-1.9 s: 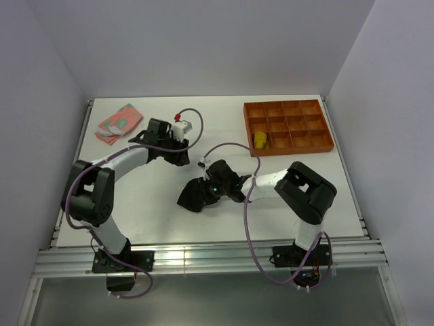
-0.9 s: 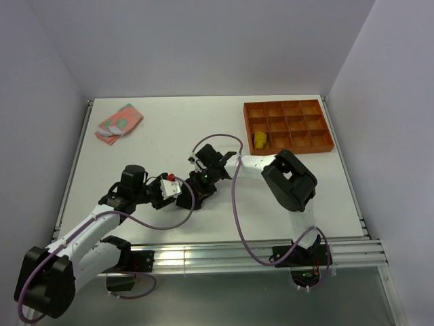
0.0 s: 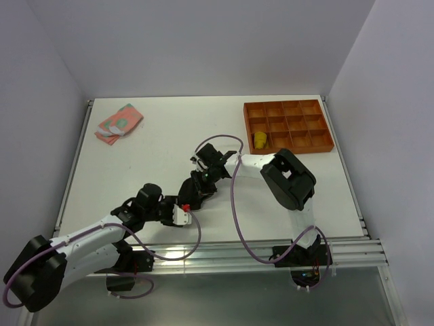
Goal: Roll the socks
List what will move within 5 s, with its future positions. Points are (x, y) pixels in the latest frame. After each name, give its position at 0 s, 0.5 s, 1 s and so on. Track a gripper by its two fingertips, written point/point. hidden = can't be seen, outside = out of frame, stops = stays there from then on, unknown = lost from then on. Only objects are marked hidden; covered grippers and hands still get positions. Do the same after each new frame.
black socks: (195, 193) (195, 193) (197, 194) (197, 200) (187, 204) (186, 206) (185, 207) (186, 209) (186, 209) (189, 206) (191, 203)
robot's left gripper: (184, 202)/(184, 215) (186, 199)/(187, 210) (189, 202)/(189, 203) (192, 210)/(192, 211) (185, 210)/(185, 211) (183, 211)/(183, 212) (183, 212)/(182, 213) (184, 211)/(183, 212) (184, 211)/(183, 211) (187, 201)/(187, 202) (184, 182)/(184, 184)
robot's right gripper: (193, 204)/(196, 204) (193, 204)/(196, 204) (195, 203)/(197, 203) (204, 206)/(212, 205) (219, 197)/(229, 196) (192, 209)/(202, 202) (180, 214)/(190, 205) (181, 222)/(190, 212) (187, 216)/(189, 214) (189, 211)/(190, 210) (190, 210)/(191, 210)

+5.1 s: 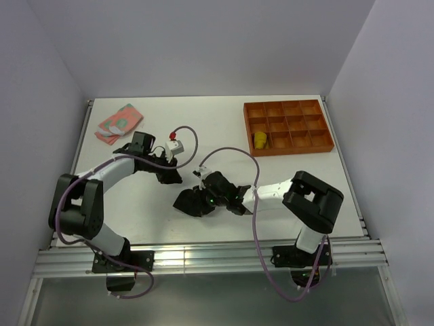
black socks: (192, 202) (191, 200) (194, 199) (195, 198) (195, 198) (196, 198) (195, 201) (194, 205) (192, 209) (190, 213) (189, 214)
robot's left gripper: (181, 179)/(182, 181) (173, 180)/(175, 187) (179, 191)/(180, 202) (185, 196)/(185, 208) (190, 199)/(189, 210) (193, 198)/(192, 205) (194, 201)/(194, 205) (195, 207)/(194, 210) (192, 213)/(192, 215) stops
robot's right gripper: (191, 210)/(192, 209) (191, 206)/(191, 206) (192, 204)/(193, 204) (194, 202)/(195, 202) (195, 202)/(195, 202) (196, 202)/(197, 202) (202, 198)/(209, 199) (222, 188)/(232, 188) (212, 204)/(222, 200) (193, 217)/(204, 209) (184, 225)/(192, 214)

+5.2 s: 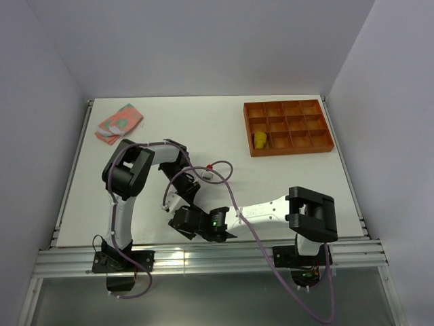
black socks: (189, 215) (188, 214) (188, 213) (189, 212) (189, 213) (190, 212) (196, 207) (209, 195) (222, 172) (240, 148) (258, 133)
robot's left gripper: (191, 216)/(191, 217) (191, 216)/(191, 216) (191, 215)/(191, 215) (191, 215)/(191, 215) (191, 215)/(191, 216) (192, 202)/(192, 202) (183, 175)/(183, 175) (155, 151)/(156, 152) (149, 152)/(149, 153) stops
robot's right gripper: (184, 226)/(191, 215) (186, 226)/(192, 215) (187, 224)/(193, 212) (191, 220)/(198, 208) (193, 219)/(195, 215) (194, 212)/(197, 208) (196, 213)/(199, 209) (203, 205)/(207, 202) (221, 175)/(225, 174) (266, 136)/(271, 136) (288, 141)/(292, 140)

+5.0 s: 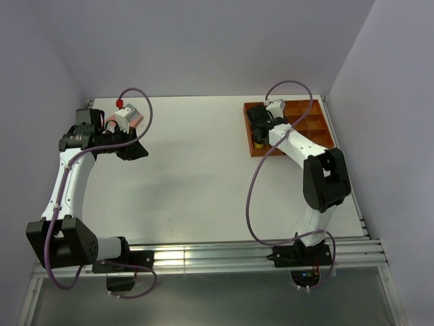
black socks: (258, 133) (259, 131) (266, 134) (272, 138) (278, 140) (279, 140) (279, 143) (278, 144) (278, 145) (275, 148) (275, 148)
orange compartment tray: (288, 127) (288, 127) (288, 127) (288, 127) (288, 127) (288, 128) (286, 131) (285, 132) (284, 133) (282, 136) (282, 137)
yellow rolled socks: (260, 140) (260, 140) (260, 140) (260, 140) (260, 140) (260, 140) (259, 144) (258, 145) (257, 146) (254, 149) (254, 149)
robot's left gripper: (147, 153)/(148, 153) (148, 152)/(148, 152) (149, 153)/(150, 153) (150, 153)/(150, 153) (150, 153)/(151, 153) (150, 152)/(151, 152) (154, 152)/(155, 153) (156, 153)/(157, 153) (159, 154)/(160, 154) stops
robot's right gripper: (288, 141)/(292, 140) (287, 137)/(291, 136) (283, 139)/(286, 138) (278, 142)/(282, 141) (277, 144)/(281, 144) (276, 145)/(280, 146) (274, 149)/(278, 150) (273, 151)/(277, 151) (273, 150)/(277, 151) (269, 154)/(279, 156) (270, 149)/(282, 152)

